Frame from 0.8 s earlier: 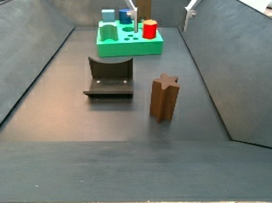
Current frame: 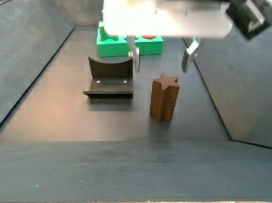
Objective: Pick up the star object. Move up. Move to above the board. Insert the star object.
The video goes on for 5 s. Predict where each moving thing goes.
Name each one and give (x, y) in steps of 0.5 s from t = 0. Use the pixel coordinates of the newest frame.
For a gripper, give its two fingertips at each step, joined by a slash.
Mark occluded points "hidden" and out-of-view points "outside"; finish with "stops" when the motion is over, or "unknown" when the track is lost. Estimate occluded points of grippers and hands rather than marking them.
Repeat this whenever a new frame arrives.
brown star peg: (164, 97) (164, 97) (163, 98) (164, 96) (165, 90) (164, 75) (160, 50) (155, 22) (154, 7) (157, 1) hidden
gripper: (140, 69)/(181, 69) (142, 92)/(180, 92) (152, 98)/(169, 97) (153, 96)/(170, 95) (154, 93)/(171, 92) (156, 75)/(174, 75) (148, 52)/(168, 52) (142, 19)/(165, 20) outside outside outside

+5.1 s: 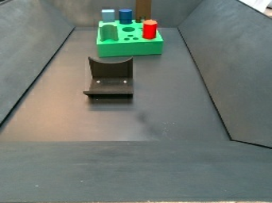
brown star peg: hidden hidden hidden hidden (150, 1) (150, 2) (147, 8) (146, 14) (147, 14) (148, 14) (150, 16)
gripper: outside outside outside outside outside outside (142, 6)/(151, 7) (140, 12)/(149, 13) (141, 12)/(150, 13) (142, 11)/(151, 12) (145, 14)/(154, 15)

